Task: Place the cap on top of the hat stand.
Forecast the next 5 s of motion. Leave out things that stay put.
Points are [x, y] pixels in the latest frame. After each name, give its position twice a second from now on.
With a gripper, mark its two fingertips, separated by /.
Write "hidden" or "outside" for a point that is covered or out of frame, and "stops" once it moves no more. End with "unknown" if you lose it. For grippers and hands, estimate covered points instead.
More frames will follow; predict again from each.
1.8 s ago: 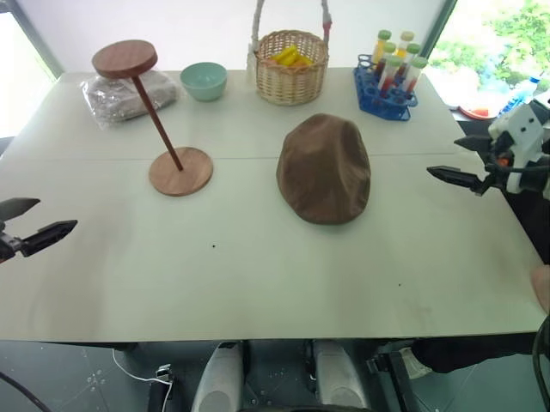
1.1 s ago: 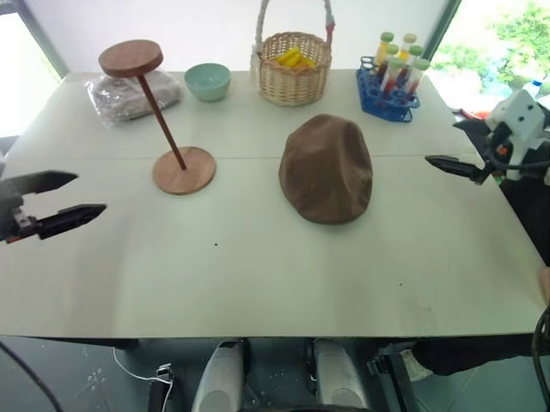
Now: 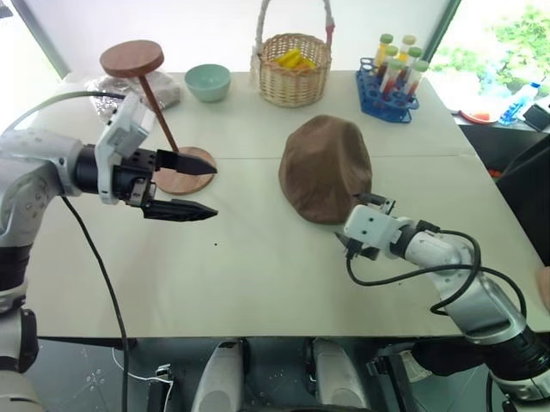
brown flat cap: [325, 169] [321, 168] [323, 166] [326, 162] [307, 95] [217, 11] [143, 60] [116, 83] [125, 84] [132, 84] [131, 83]
left gripper: [217, 171]/[218, 213] [217, 161]/[220, 203] [217, 159]/[221, 199] [212, 149]/[218, 189] [135, 118]/[158, 150] [56, 126]/[51, 176] [42, 101]/[45, 158] [45, 96]/[51, 154] [49, 98]/[74, 140] [90, 93]/[123, 139] [170, 90]/[189, 150]
right gripper: [352, 196]/[334, 233] [339, 185]/[327, 220] [330, 196]/[328, 204] [332, 190]/[331, 197] [328, 116]/[326, 123] [254, 12]/[253, 22] [182, 70]/[183, 79] [149, 87]/[153, 115] [185, 101]/[186, 140] [270, 95]/[260, 144] [329, 81]/[314, 118]

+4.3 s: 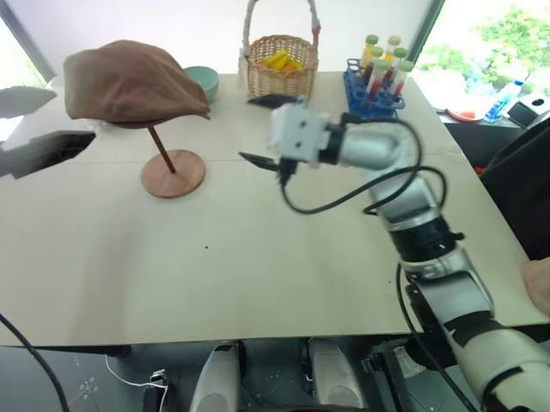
brown flat cap: [133, 84] [131, 84] [130, 83] [129, 82] [127, 82] [121, 69] [110, 58] [130, 77] [138, 85] stops
left gripper: [58, 94]/[96, 135] [138, 91]/[163, 146] [165, 91]/[181, 140] [156, 92]/[168, 124] [148, 93]/[155, 107] [122, 73]/[124, 86] [100, 61]/[97, 73] [100, 92]/[115, 128] [97, 97]/[118, 141] [96, 90]/[111, 122] [96, 94]/[101, 95]
right gripper: [247, 101]/[238, 154] [306, 87]/[292, 129] [333, 79]/[318, 117] [340, 77]/[325, 114] [347, 75]/[332, 112] [348, 79]/[333, 116] [351, 82]/[337, 117] [348, 79]/[333, 111] [345, 78]/[330, 109] stops

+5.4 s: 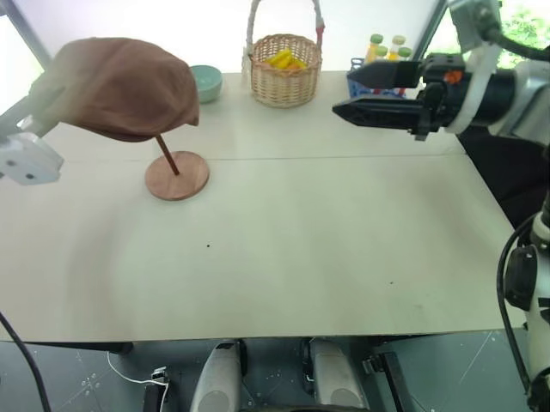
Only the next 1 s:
brown flat cap: [118, 88] [128, 94] [127, 94]
left gripper: [65, 88]/[69, 98] [64, 96]/[100, 140] [0, 137]/[44, 178]

